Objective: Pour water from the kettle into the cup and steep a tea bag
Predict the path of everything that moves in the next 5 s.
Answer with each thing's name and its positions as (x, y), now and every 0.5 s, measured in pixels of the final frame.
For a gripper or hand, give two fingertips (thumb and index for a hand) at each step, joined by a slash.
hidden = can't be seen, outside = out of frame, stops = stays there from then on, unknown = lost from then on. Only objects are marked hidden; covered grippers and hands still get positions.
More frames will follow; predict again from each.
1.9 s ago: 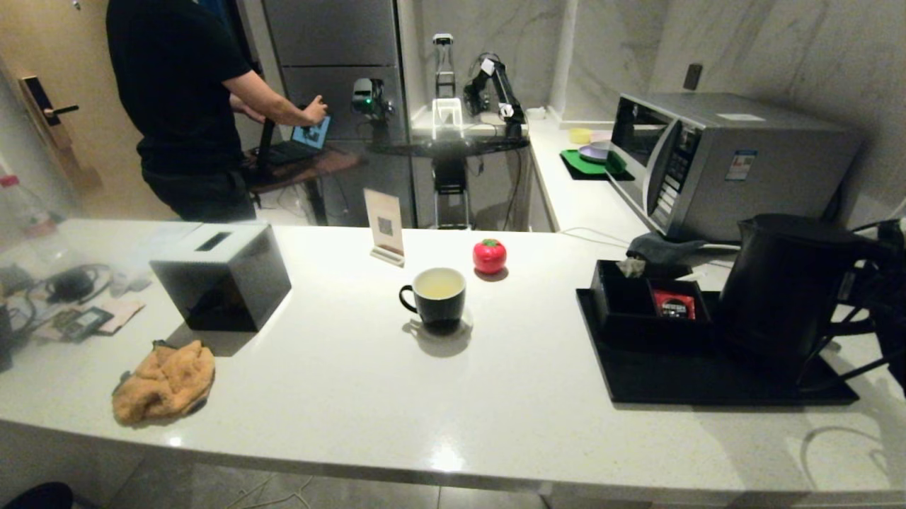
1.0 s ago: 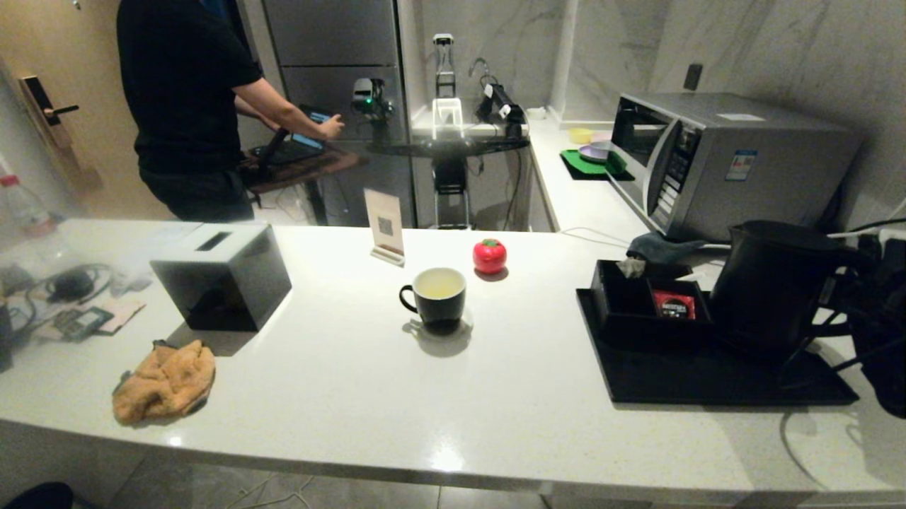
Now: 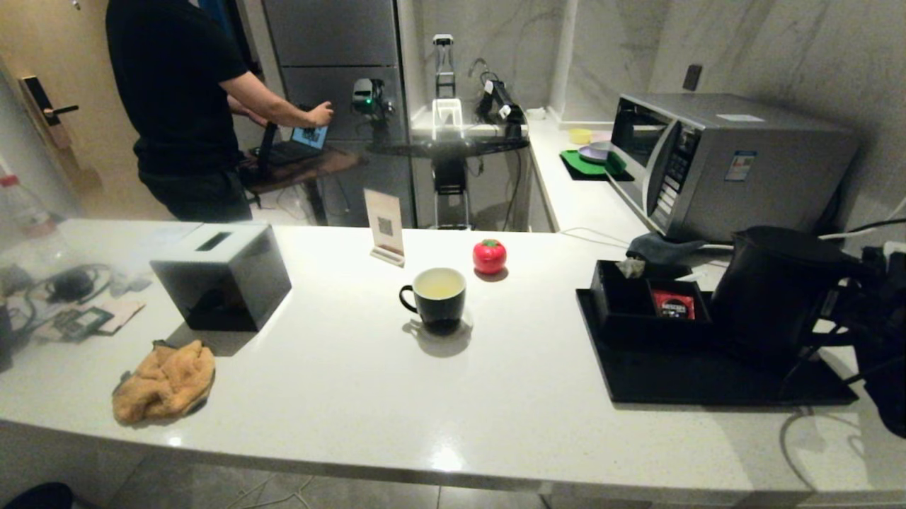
human hand on the right: (327, 102)/(334, 110) (312, 87)/(320, 92) (309, 86)/(318, 91) (313, 91)/(321, 99) (319, 99)/(326, 106) (323, 105)/(329, 111) (325, 108)/(330, 114) (326, 110)/(332, 115) stops
robot's right gripper: (857, 274)/(877, 278) (855, 280)/(875, 284) (835, 278)/(897, 290) (832, 278)/outside (841, 300)/outside (868, 315)/outside outside outside (880, 370)/(882, 370) (854, 344)/(856, 344) (796, 286)/(798, 286)

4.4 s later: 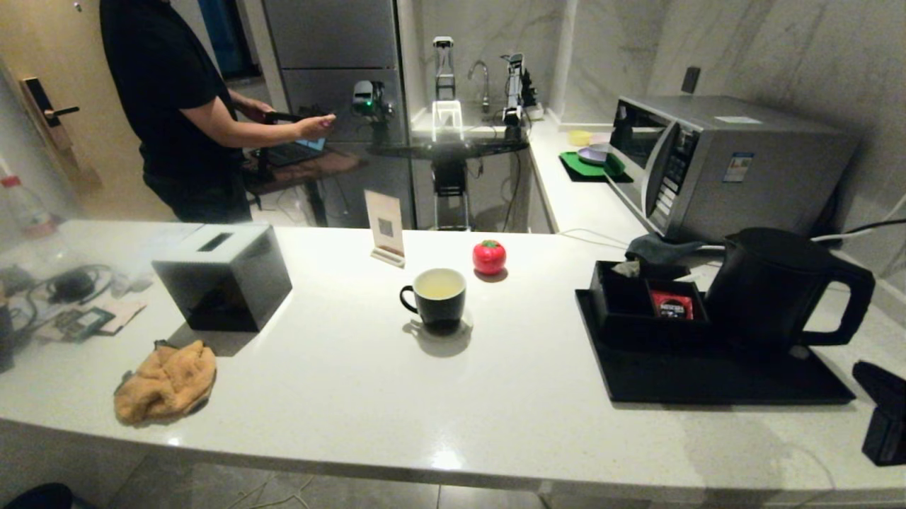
human hand on the right: (330, 115)/(335, 119) (329, 114)/(335, 118) (329, 114)/(335, 118) (328, 113)/(334, 117) (324, 104)/(329, 112) (320, 95)/(324, 108) (324, 92)/(329, 103) (332, 104)/(338, 114) (340, 116)/(347, 124) stops
human hand on the left: (268, 106)/(276, 115) (268, 106)/(276, 114) (268, 105)/(276, 114) (267, 105)/(276, 113) (263, 103)/(270, 111) (258, 102)/(265, 109) (257, 104)/(264, 111) (263, 112)/(271, 119) (270, 120)/(278, 127) stops
robot's right gripper: (859, 352)/(861, 352) (809, 299)/(811, 298) (741, 232)/(742, 232) (690, 240)/(691, 240) (651, 239)/(652, 239) (640, 244)/(641, 244) (654, 249)/(655, 249) (648, 249)/(666, 253) (633, 247)/(673, 259) (622, 243)/(669, 259) (613, 240)/(661, 259)

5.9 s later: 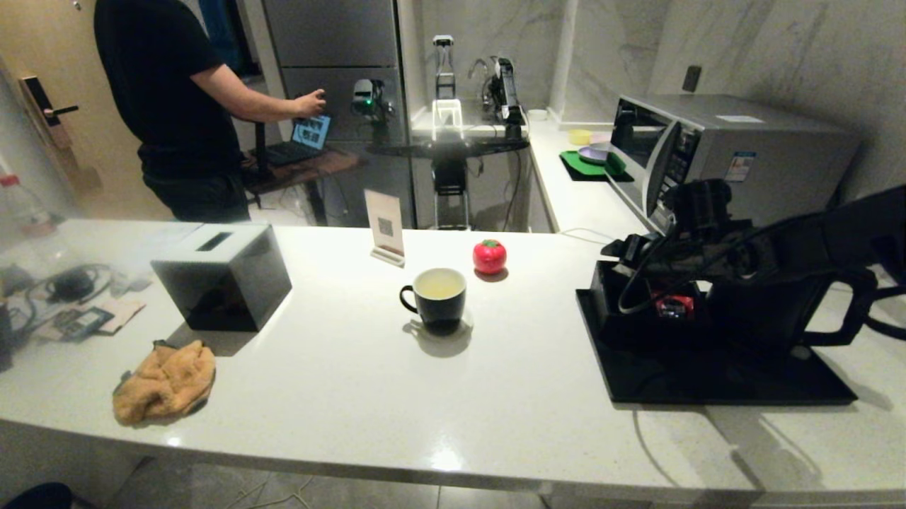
human hand on the right: (320, 91)/(326, 100) (313, 83)/(320, 94) (322, 92)/(327, 102) (330, 100)/(335, 109) (330, 102)/(336, 110) (329, 102)/(334, 110) (320, 97)/(327, 104) (306, 88)/(317, 95) (310, 96)/(322, 106) (308, 110)/(323, 106) (308, 107)/(321, 103)
robot's right gripper: (602, 241)/(649, 261) (598, 242)/(646, 263) (595, 244)/(642, 264) (598, 247)/(639, 265) (616, 257)/(619, 258) (617, 255)/(618, 255) (620, 242)/(621, 243) (626, 228)/(628, 228) (635, 205)/(637, 205) (655, 176)/(656, 176) (650, 149)/(652, 150)

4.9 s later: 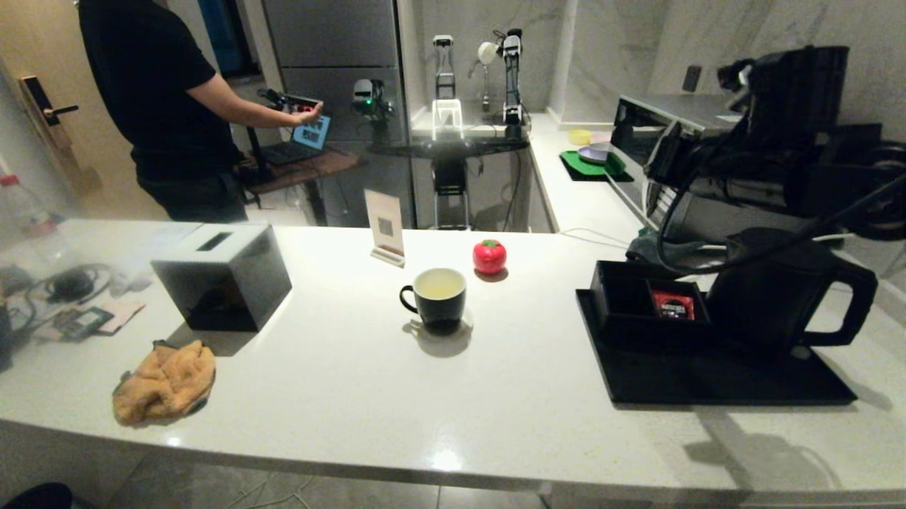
pyramid tea bag: hidden (588, 153) (571, 150) (555, 154) (532, 168) (485, 197) (446, 221) (439, 226) (432, 231) (422, 232) (405, 225)
human hand on the right: (307, 109)/(321, 103) (315, 93)/(321, 100) (312, 90)/(319, 99) (311, 92)/(321, 107) (311, 88)/(321, 105) (307, 88)/(318, 96) (303, 90)/(314, 92) (303, 99)/(313, 103) (303, 107)/(312, 113) (303, 114)/(312, 121) (305, 117)/(313, 123)
robot's left gripper: outside outside outside outside outside outside outside outside outside (106, 389)/(183, 430) (260, 302)/(321, 340)
robot's right gripper: (656, 152)/(658, 153) (597, 129)/(599, 129) (577, 124)/(580, 125) (556, 131)/(559, 131) (536, 142)/(539, 142) (479, 166)/(482, 165) (436, 196)/(439, 195) (430, 217)/(433, 216) (428, 219)/(431, 218) (419, 201)/(422, 200) (398, 193)/(401, 192)

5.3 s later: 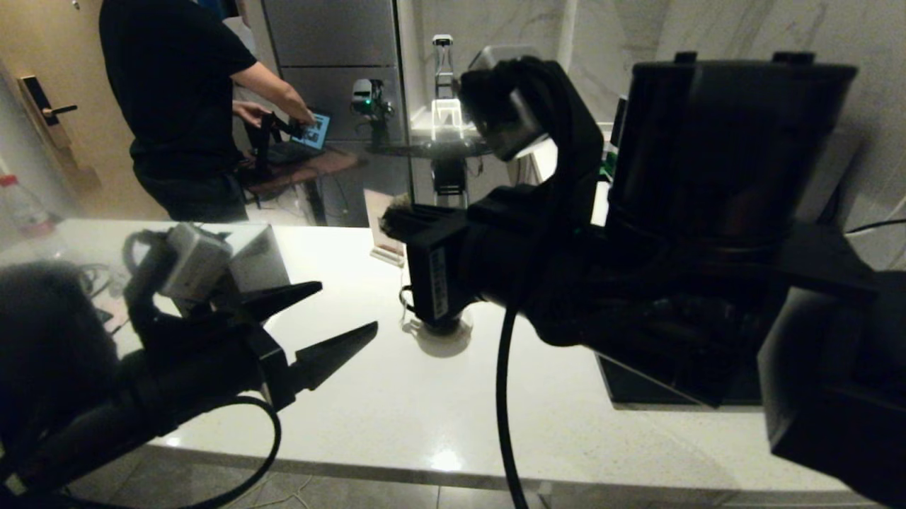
pyramid tea bag: (396, 221) (392, 223) (392, 230) (392, 238) (392, 245) (392, 245) (392, 245) (403, 256) (413, 286) (417, 377) (426, 421)
human hand on the right: (306, 119)/(314, 124) (307, 119)/(316, 124) (310, 119)/(319, 124) (313, 116)/(321, 123) (313, 113)/(321, 122) (311, 99)/(319, 108) (309, 85)/(317, 95) (302, 70)/(313, 80) (309, 79)/(319, 86) stops
human hand on the left: (268, 110)/(262, 126) (270, 112)/(265, 127) (272, 113)/(266, 129) (273, 113)/(268, 129) (273, 113)/(268, 129) (261, 111)/(256, 123) (248, 109)/(245, 118) outside outside outside outside
robot's left gripper: (316, 282)/(374, 319) (362, 281)/(417, 319) (386, 270)/(441, 306) (399, 276)/(454, 312) (411, 284)/(446, 307) (430, 294)/(432, 294) (436, 292)/(438, 292) (435, 290)/(437, 291) (434, 294)/(435, 295) stops
robot's right gripper: (391, 191)/(394, 190) (387, 195)/(390, 194) (386, 203)/(389, 202) (388, 211)/(391, 209) (389, 218)/(392, 217) (390, 216)/(393, 215) (390, 217)/(393, 216) (396, 231)/(399, 230) (408, 260)/(410, 259) (393, 285)/(432, 264) (386, 280)/(460, 247)

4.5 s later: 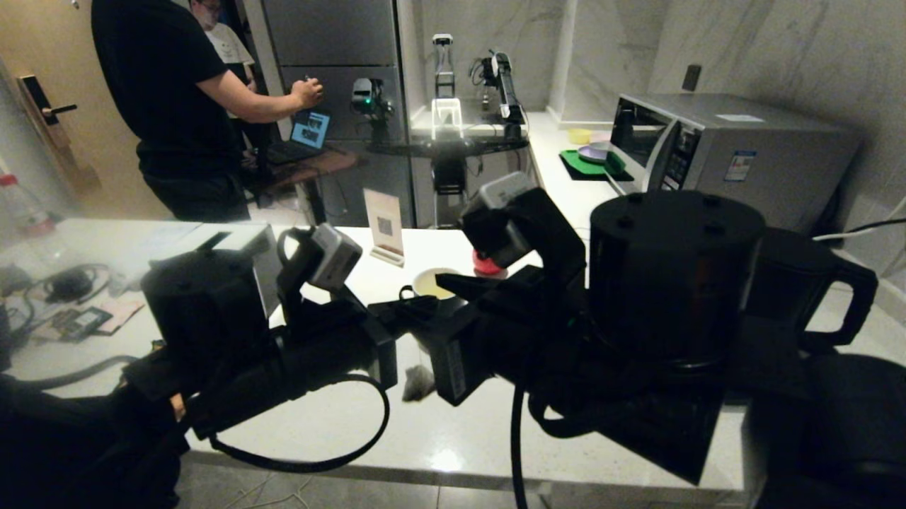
pyramid tea bag: (418, 383) (427, 424) (421, 428) (419, 430) (418, 411) (410, 396) (403, 409) (403, 406) (396, 446) (400, 435) (403, 419)
human hand on the right: (311, 79)/(321, 86) (315, 82)/(325, 89) (308, 77)/(321, 83) (308, 75)/(321, 81) (313, 78)/(325, 84) (316, 80)/(327, 85) (316, 80)/(328, 86) (314, 79)/(327, 85) (320, 85)/(334, 96) (326, 86)/(338, 98) (330, 86)/(341, 98)
robot's left gripper: (434, 297)/(435, 298) (433, 301)/(434, 302) (431, 303)/(432, 304) (427, 313)/(429, 314) (425, 319)/(427, 320) (421, 325)/(422, 326) (418, 329)/(419, 330) (417, 332)/(418, 334) stops
robot's right gripper: (391, 287)/(434, 264) (388, 280)/(463, 246) (471, 231)/(553, 214) (563, 208)/(650, 194) (680, 182)/(722, 181) (793, 174)/(795, 174) outside outside outside outside outside

